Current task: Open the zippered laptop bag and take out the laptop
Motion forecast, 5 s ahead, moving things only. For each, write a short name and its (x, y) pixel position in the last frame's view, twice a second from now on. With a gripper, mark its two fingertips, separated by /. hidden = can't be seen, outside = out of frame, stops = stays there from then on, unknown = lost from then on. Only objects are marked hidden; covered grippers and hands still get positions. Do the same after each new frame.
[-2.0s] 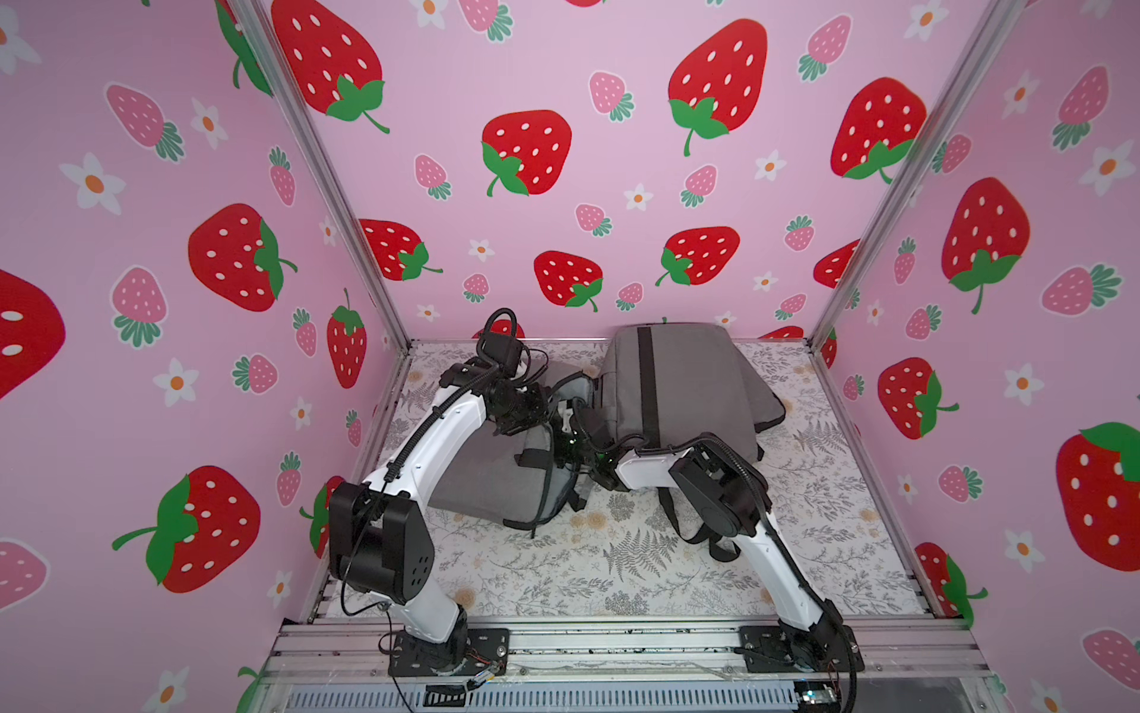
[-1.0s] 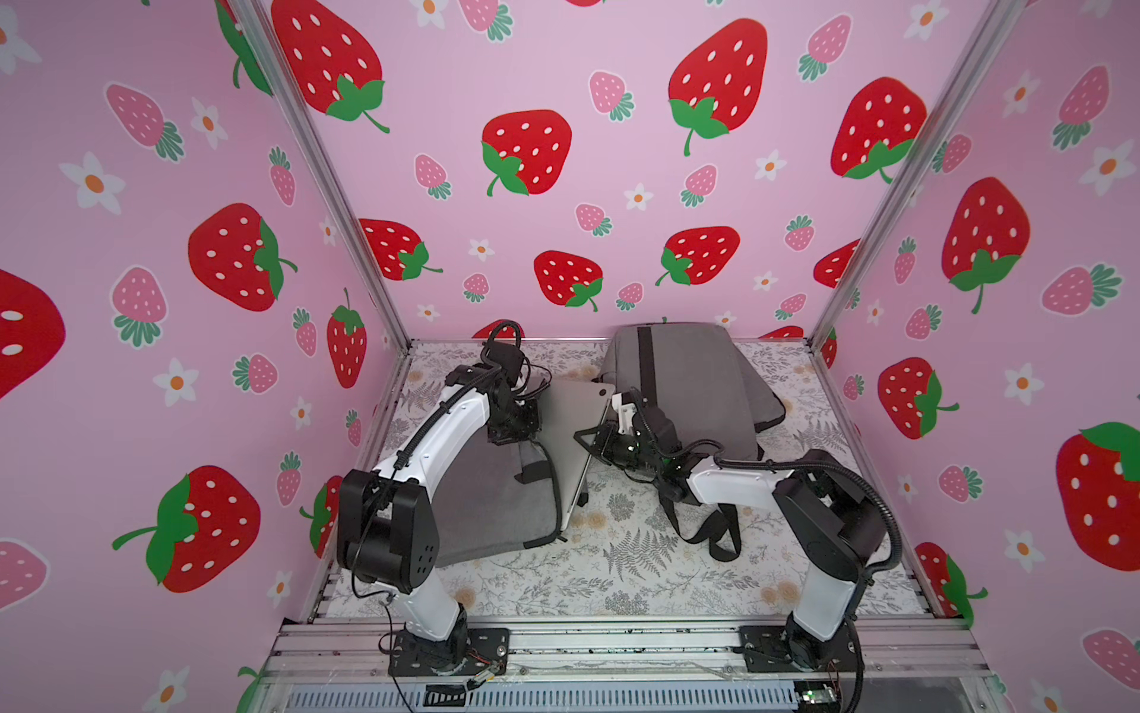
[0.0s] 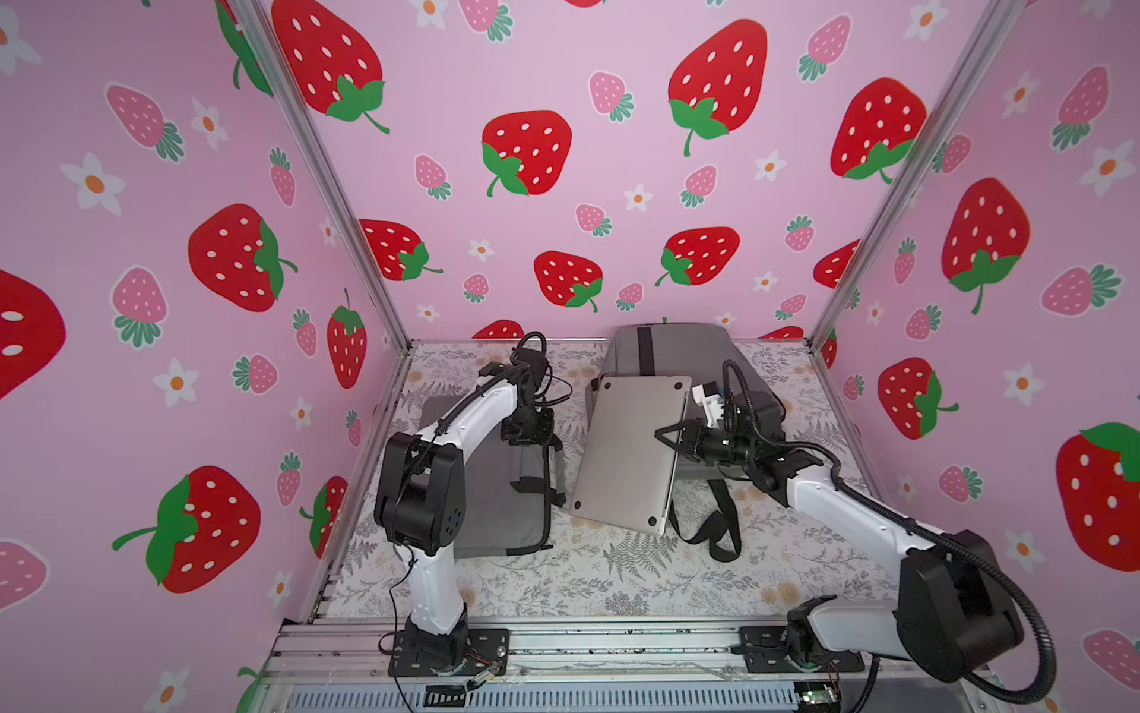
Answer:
silver laptop: (629, 451) (638, 452) (647, 453) (650, 456) (650, 456) (650, 456) (649, 452) (643, 433) (629, 413) (622, 398) (619, 386)
flat grey laptop sleeve: (481, 471) (480, 469) (479, 467) (468, 457) (455, 430) (453, 414) (454, 403) stops
robot's left gripper: (531, 445)/(546, 444) (526, 489)/(548, 487) (535, 515)/(557, 513) (526, 509)/(538, 509) (509, 475)/(516, 476) (507, 448)/(511, 449) (506, 441)/(517, 444) (530, 410)/(551, 408) (572, 422)/(590, 412) (583, 415)/(595, 407) (581, 403)/(584, 399)
robot's right gripper: (657, 433)/(659, 435) (675, 434)/(677, 436) (679, 433)/(681, 435) (680, 436)/(681, 439) (680, 437)/(681, 439) (680, 437)/(682, 439) (680, 434)/(682, 436) (674, 415)/(676, 417) (655, 388)/(656, 390) (652, 374)/(653, 377) (655, 361)/(654, 363)

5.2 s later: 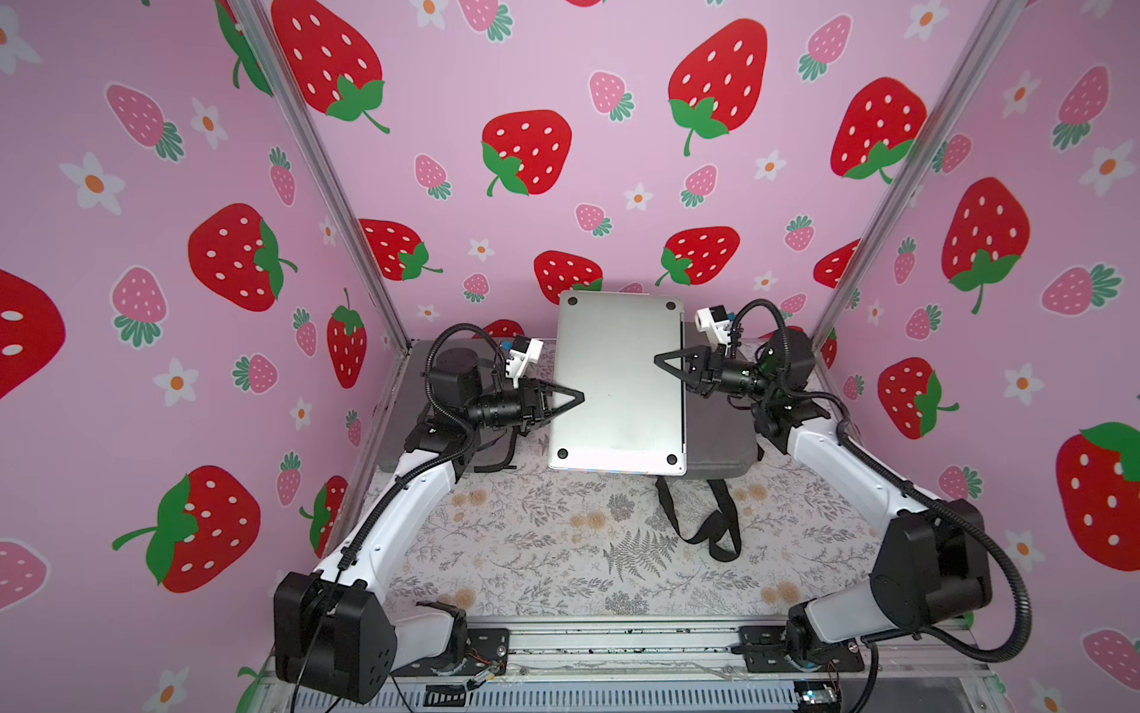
silver laptop: (618, 381) (614, 386) (599, 399) (586, 405) (586, 409) (585, 415) (578, 418) (570, 422) (565, 455) (562, 495) (558, 528)
robot's left gripper: (582, 401)/(584, 398) (582, 400)/(584, 399) (571, 406)/(573, 405) (572, 429)/(577, 430) (580, 432)/(585, 435) (587, 430)/(590, 434) (593, 423)/(596, 428) (612, 431)/(626, 450) (571, 435)/(601, 447) (526, 444)/(554, 438) (524, 449)/(549, 438)
robot's right gripper: (656, 359)/(656, 361) (654, 363)/(654, 368) (656, 375)/(667, 388) (625, 375)/(653, 383) (601, 364)/(624, 380) (610, 378)/(620, 388) (618, 379)/(621, 384) (607, 386)/(610, 390) (612, 408)/(615, 411) (601, 469)/(604, 471) (578, 484)/(581, 487)

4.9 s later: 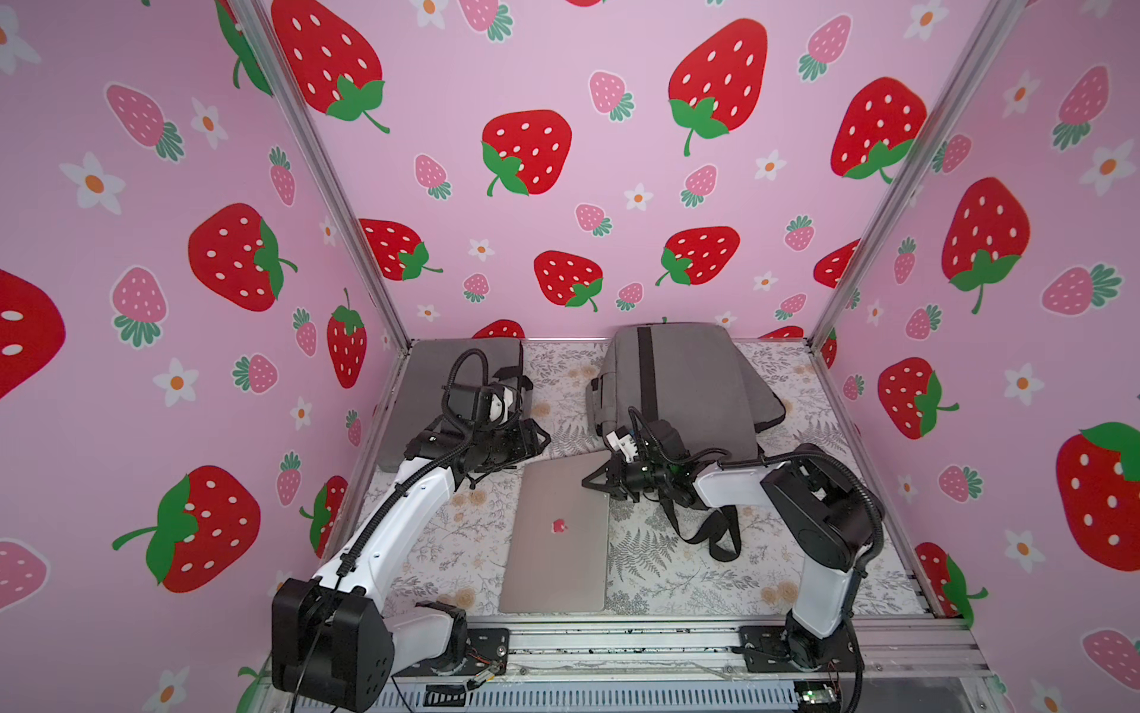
robot's left gripper: (524, 449)/(548, 439) (526, 450)/(551, 439) (527, 451)/(551, 439) (529, 454)/(553, 442) (537, 453)/(560, 440) (571, 437)/(592, 426) (604, 432)/(625, 421) (624, 433)/(640, 425) (635, 422)/(636, 422) stops
robot's right gripper: (582, 484)/(585, 487) (564, 482)/(567, 485) (563, 482)/(571, 491) (578, 478)/(597, 491) (598, 473)/(621, 484) (616, 465)/(639, 475) (646, 448)/(671, 455) (691, 455)/(728, 461) (701, 447)/(738, 462) (698, 441)/(720, 471) (701, 460)/(721, 492)

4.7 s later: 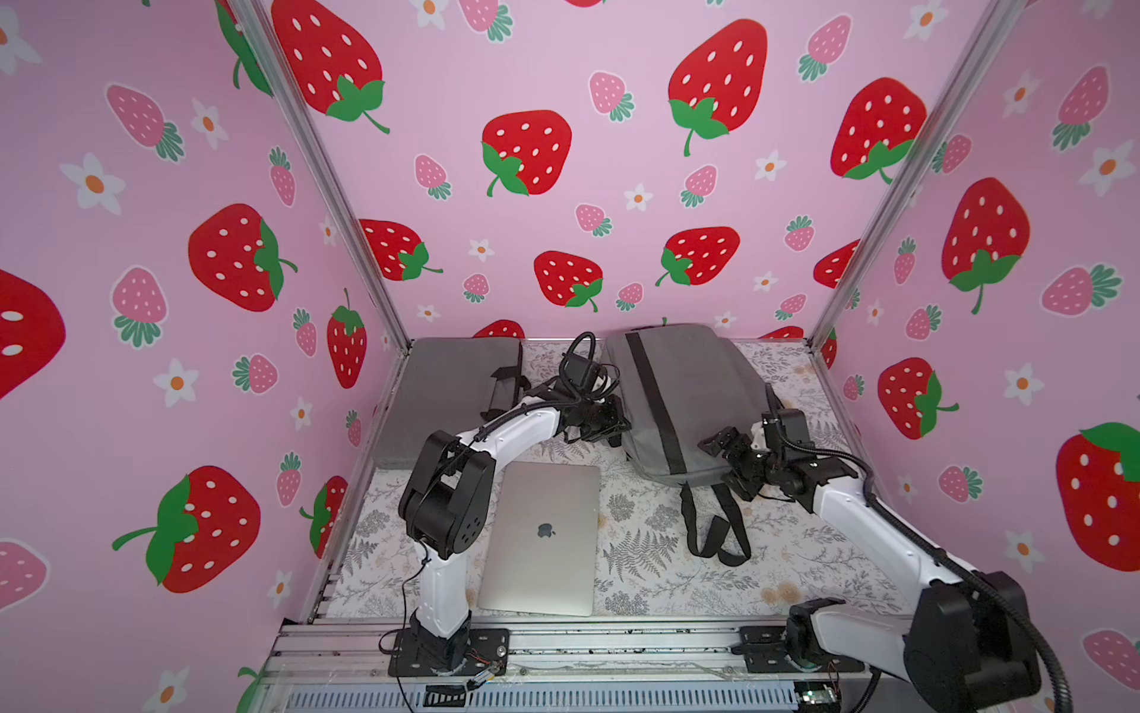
robot's left gripper: (630, 428)/(631, 428) (636, 434)/(637, 434) (641, 445)/(642, 445) (666, 486)/(673, 485) (611, 444)/(628, 442) (567, 402)/(582, 396) (580, 392)/(591, 386) (580, 393)/(580, 393) (588, 423)/(588, 423) stops
robot's right gripper: (700, 445)/(721, 477) (696, 459)/(713, 487) (713, 460)/(717, 466) (725, 434)/(729, 437) (730, 433)/(734, 435) (731, 432)/(734, 434) (730, 432)/(734, 434) (735, 422)/(739, 424) (739, 401)/(753, 405) (761, 398)/(793, 407) (744, 441)/(766, 458)

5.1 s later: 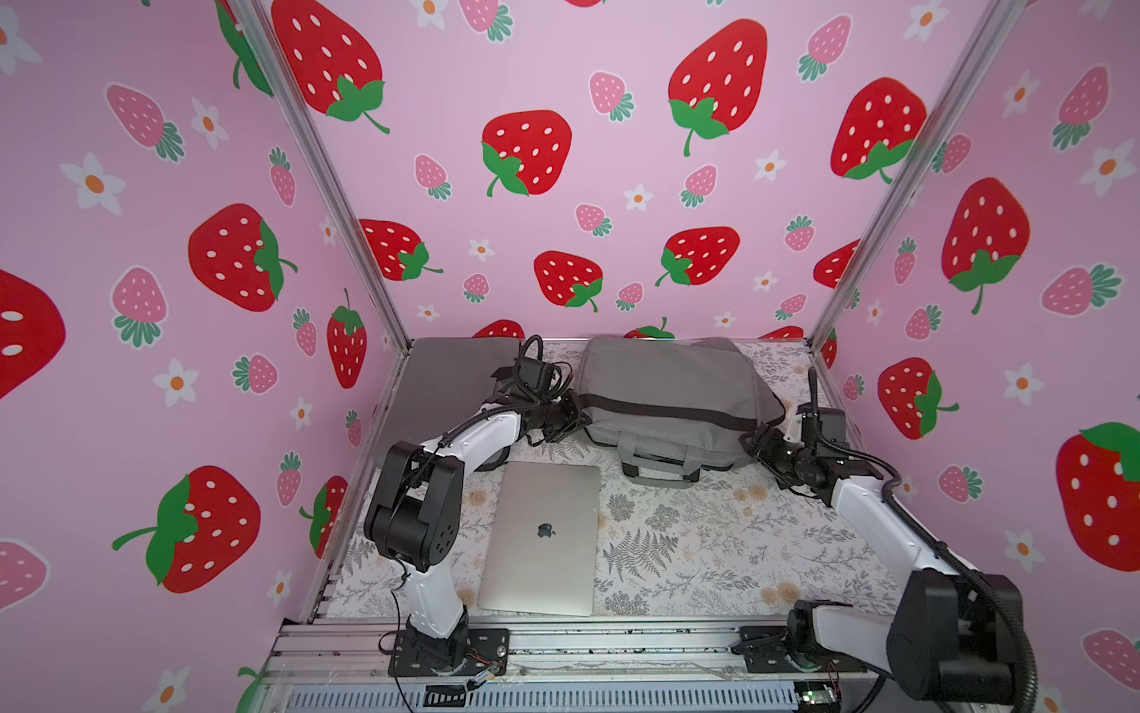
robot's left gripper: (591, 422)/(591, 422) (593, 426)/(593, 426) (613, 443)/(613, 443) (617, 444)/(617, 444) (614, 437)/(614, 437) (608, 436)/(608, 436) (577, 417)/(593, 412) (561, 446)/(577, 445) (581, 438)/(589, 438) (583, 429)/(591, 429) (582, 425)/(590, 426)
robot's right gripper: (742, 438)/(762, 456) (742, 437)/(744, 439) (752, 406)/(766, 413) (728, 403)/(760, 398) (651, 456)/(669, 422) (641, 446)/(645, 427) (644, 439)/(645, 436) (651, 434)/(652, 431) (653, 429)/(654, 427) stops

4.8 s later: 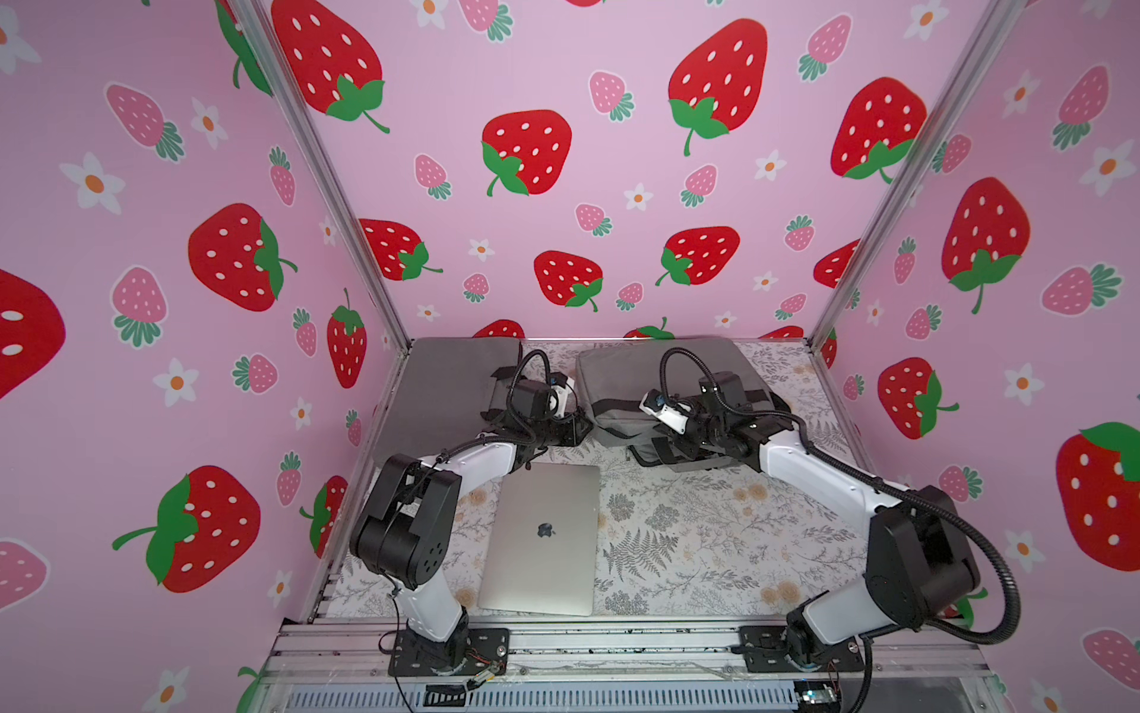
robot's left gripper: (583, 425)/(591, 425) (583, 424)/(589, 425) (588, 424)/(588, 424) (587, 424)/(587, 424) (603, 442)/(603, 442) (627, 455)/(627, 455) (641, 453)/(644, 453) (610, 438)/(623, 435) (599, 438)/(614, 429) (591, 430)/(605, 419) (606, 428)/(610, 424)

